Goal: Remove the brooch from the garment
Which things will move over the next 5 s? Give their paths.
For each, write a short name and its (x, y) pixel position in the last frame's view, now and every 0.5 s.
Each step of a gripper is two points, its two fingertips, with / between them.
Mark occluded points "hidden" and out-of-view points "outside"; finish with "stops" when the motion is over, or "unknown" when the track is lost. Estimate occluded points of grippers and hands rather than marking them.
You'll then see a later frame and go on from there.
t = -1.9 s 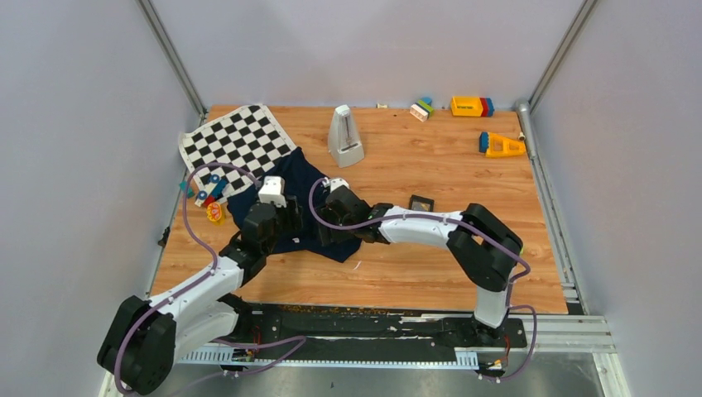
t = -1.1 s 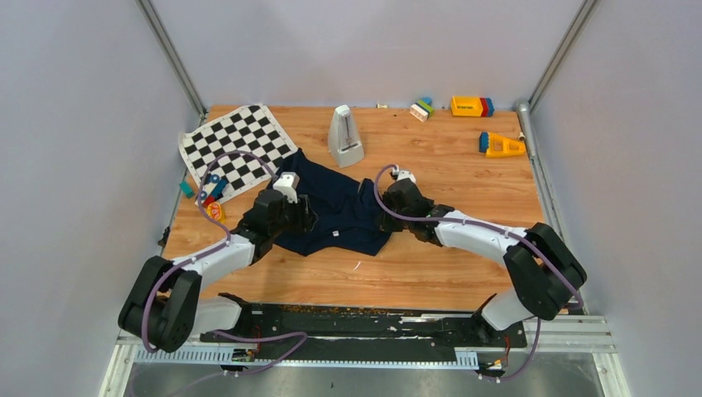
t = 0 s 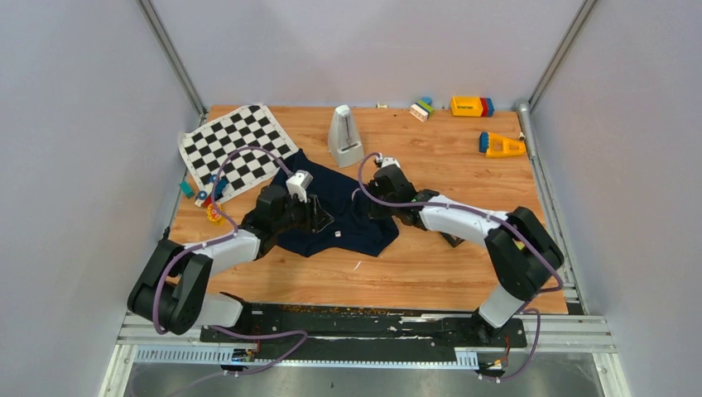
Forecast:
round white brooch: (355, 194) (342, 201) (334, 207) (329, 211) (326, 213) (324, 210) (329, 209) (339, 213) (341, 216) stops
robot's left gripper: (324, 215)/(333, 218) (324, 205)/(331, 210) (324, 205)/(331, 209) (326, 209)/(326, 209) (324, 208)/(324, 208) (319, 206)/(319, 206) (326, 205)/(326, 205) (339, 211)/(339, 211) (331, 203)/(339, 209) (328, 206)/(338, 212) (328, 213)/(336, 216)
robot's right gripper: (365, 211)/(367, 211) (354, 214)/(355, 214) (345, 222)/(346, 221) (345, 221)/(346, 221) (350, 219)/(351, 218) (356, 214)/(357, 214) (347, 220)/(364, 215) (347, 221)/(357, 218) (352, 219)/(353, 219) stops

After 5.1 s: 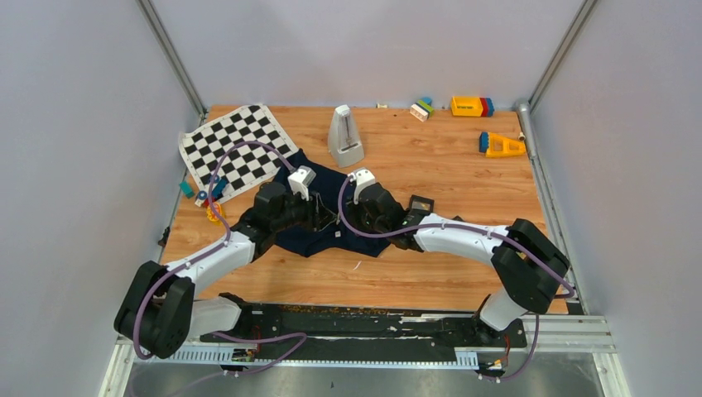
round white brooch: (338, 219) (336, 222) (334, 223) (329, 219) (333, 212) (343, 211) (351, 215) (356, 218) (358, 220) (361, 221) (366, 220)
robot's left gripper: (329, 213)/(337, 217) (331, 211)/(338, 214) (335, 216)/(337, 217) (332, 214)/(332, 214) (324, 211)/(324, 211) (341, 209)/(341, 209) (348, 212)/(348, 212) (354, 219)/(354, 219) (355, 220)/(355, 220) (359, 223)/(359, 223) (364, 224)/(364, 224)
robot's right gripper: (348, 220)/(349, 220) (346, 223)/(347, 223) (345, 223)/(346, 222) (342, 226)/(343, 226) (336, 233)/(345, 229) (353, 223)/(363, 220) (356, 223)/(359, 220) (358, 222)/(359, 221) (358, 223)/(359, 223) (361, 226)/(361, 225) (365, 225)/(365, 225)

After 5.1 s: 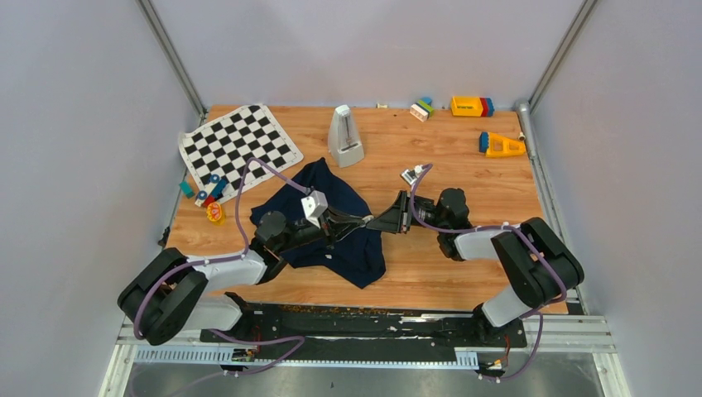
round white brooch: (367, 219) (370, 218) (362, 215) (349, 211) (336, 209) (332, 209) (336, 209) (347, 214) (357, 224) stops
robot's left gripper: (366, 223)/(366, 223) (369, 222)/(369, 222) (359, 216)/(359, 216) (348, 218)/(348, 218) (330, 206)/(330, 206) (325, 209)/(325, 209) (333, 209)/(333, 209) (344, 214)/(344, 214) (353, 224)/(353, 224) stops
robot's right gripper: (365, 223)/(366, 224) (366, 223)/(366, 223) (366, 220)/(367, 220) (371, 213)/(373, 213) (374, 209)/(383, 210) (365, 209)/(382, 208) (365, 210)/(380, 203) (363, 224)/(369, 213) (361, 229)/(365, 218) stops

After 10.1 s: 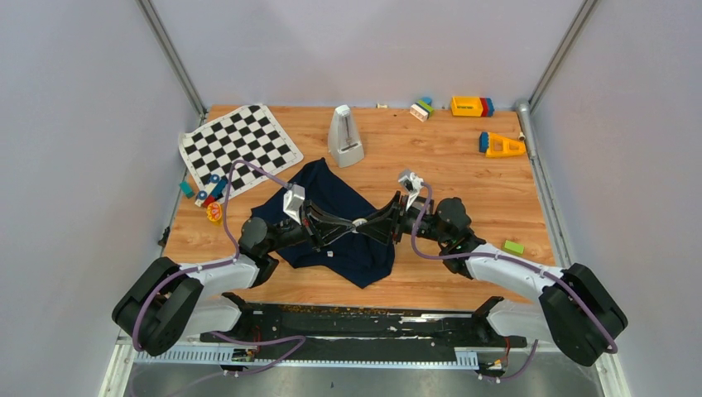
dark navy garment: (328, 224) (328, 224) (328, 224) (325, 222) (299, 213) (291, 211) stops
round white brooch: (359, 225) (358, 225) (375, 235) (370, 235) (344, 222) (339, 216) (341, 215) (341, 215) stops
black hinged display box: hidden hidden (453, 231) (453, 231) hidden hidden (458, 241) (425, 241) (396, 242) (384, 242) (384, 242)
robot's left gripper: (356, 226)/(356, 226) (355, 225)/(355, 225) (370, 232)/(370, 232) (376, 237)/(376, 237) (334, 218)/(334, 218) (339, 214)/(339, 214) (339, 213)/(339, 213) (339, 214)/(339, 214) (339, 214)/(339, 214) (338, 213)/(338, 213) (334, 211)/(334, 211)
robot's right gripper: (357, 226)/(360, 220) (358, 225)/(364, 215) (388, 199)/(404, 195) (433, 217)/(458, 235) (435, 218)/(464, 227) (435, 221)/(456, 223) (446, 227)/(449, 228) (415, 228)/(418, 230) (378, 219)/(396, 234) (368, 234)/(394, 219) (357, 234)/(373, 207)

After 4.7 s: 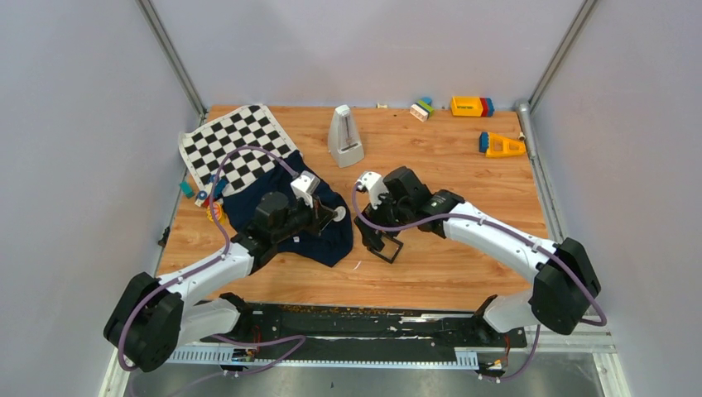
round white brooch: (339, 213) (334, 211) (333, 211) (333, 211) (333, 211) (333, 211) (333, 211) (335, 211) (349, 217) (370, 226) hidden
black hinged display box: (384, 242) (383, 242) (381, 242) (381, 241) (381, 241) (382, 240) (381, 231) (372, 216) stops
robot's left gripper: (337, 213)/(337, 213) (333, 210)/(333, 210) (332, 210)/(332, 210) (332, 210)/(332, 210) (332, 210)/(332, 210) (332, 210)/(332, 210) (332, 210)/(332, 210) (332, 210)/(332, 210) (351, 224)/(351, 224) (361, 222)/(361, 222) (363, 213)/(363, 213)
robot's right gripper: (364, 243)/(382, 219) (360, 235)/(376, 209) (360, 241)/(379, 217) (361, 242)/(380, 219) (364, 240)/(381, 220) (366, 240)/(380, 223) (373, 216)/(395, 210) (372, 187)/(400, 203) (388, 204)/(418, 202) (385, 195)/(411, 197) (389, 190)/(413, 193)

